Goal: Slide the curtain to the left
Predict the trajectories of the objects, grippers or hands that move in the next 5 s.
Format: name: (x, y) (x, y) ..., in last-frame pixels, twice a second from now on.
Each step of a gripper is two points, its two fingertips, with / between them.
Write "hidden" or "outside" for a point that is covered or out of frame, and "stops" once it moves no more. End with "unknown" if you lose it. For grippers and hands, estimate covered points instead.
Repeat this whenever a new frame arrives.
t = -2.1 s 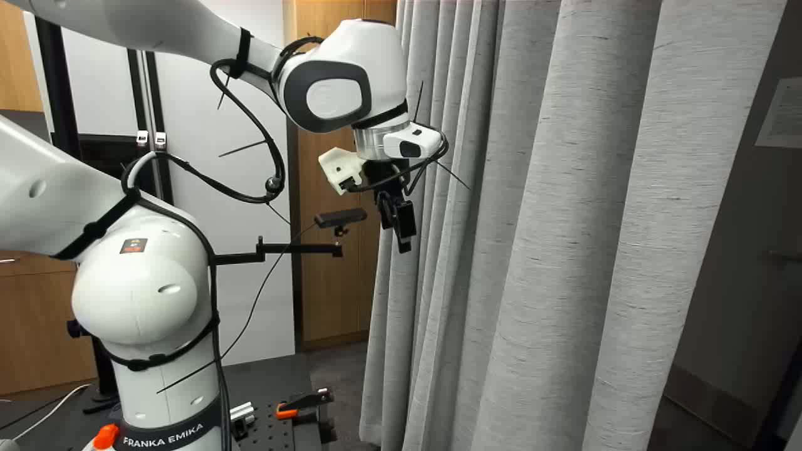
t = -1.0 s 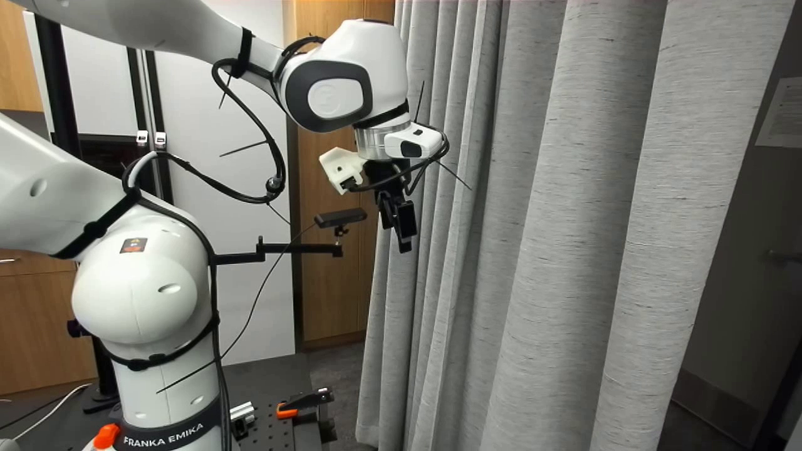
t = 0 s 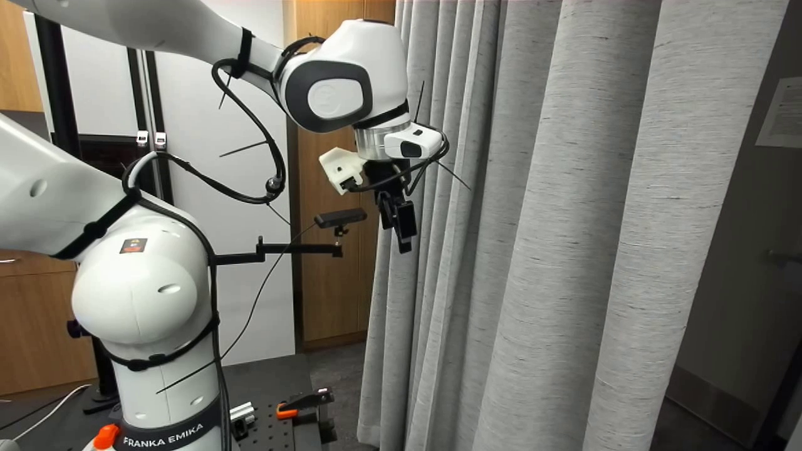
gripper: (406, 250)/(389, 229) (406, 250)/(390, 229) (381, 258)/(366, 236) (374, 258)/(360, 238) (391, 277)/(375, 254) (399, 284)/(382, 260) (436, 286)/(411, 270) (518, 296)/(478, 292) (571, 307)/(529, 306) (540, 336)/(507, 326) (540, 337)/(507, 326)

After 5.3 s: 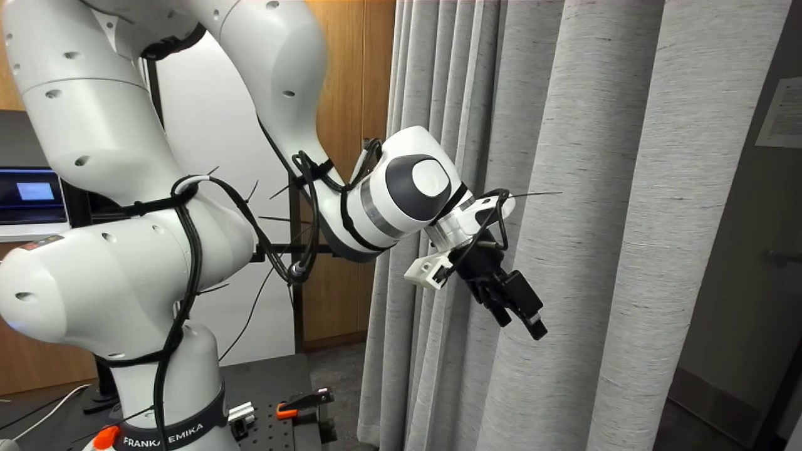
grey curtain: (556, 215) (556, 215) (556, 215) (558, 216) (564, 217) (570, 218) (557, 217) (538, 216) (520, 215) (493, 218) (469, 221)
gripper: (539, 333)/(507, 322) (553, 311)/(523, 302) (568, 316)/(543, 303) (611, 336)/(584, 316) (648, 366)/(625, 346) (666, 356)/(659, 351) (693, 358)/(692, 358) (615, 329)/(615, 329) (522, 273)/(522, 273) (461, 240)/(461, 240) (425, 224)/(425, 224)

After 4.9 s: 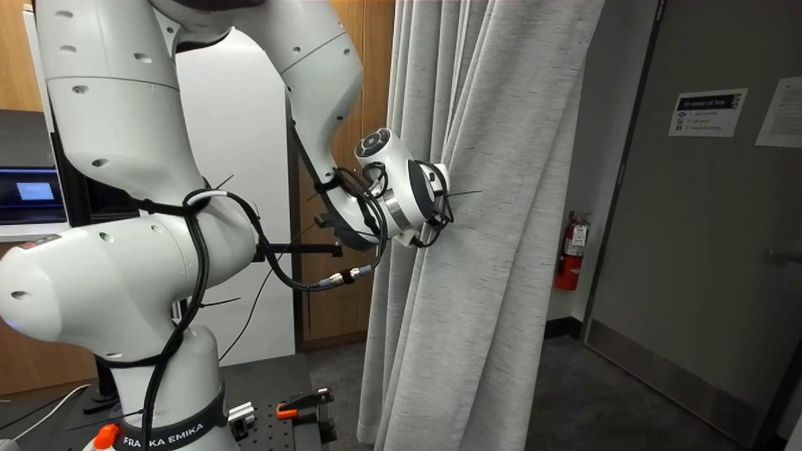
grey curtain: (472, 219) (458, 225) (458, 226) (462, 225) (468, 223) (471, 222) (473, 222) (457, 223) (432, 222) (424, 219) (426, 217)
gripper: (434, 227)/(434, 227) (401, 207)/(401, 207) (384, 181)/(383, 181) (384, 177)/(383, 177) (404, 177)/(404, 177) (416, 181)/(416, 181) (399, 190)/(399, 189) (355, 177)/(354, 177) (331, 163)/(331, 163) (322, 166)/(322, 166) (325, 165)/(320, 164)

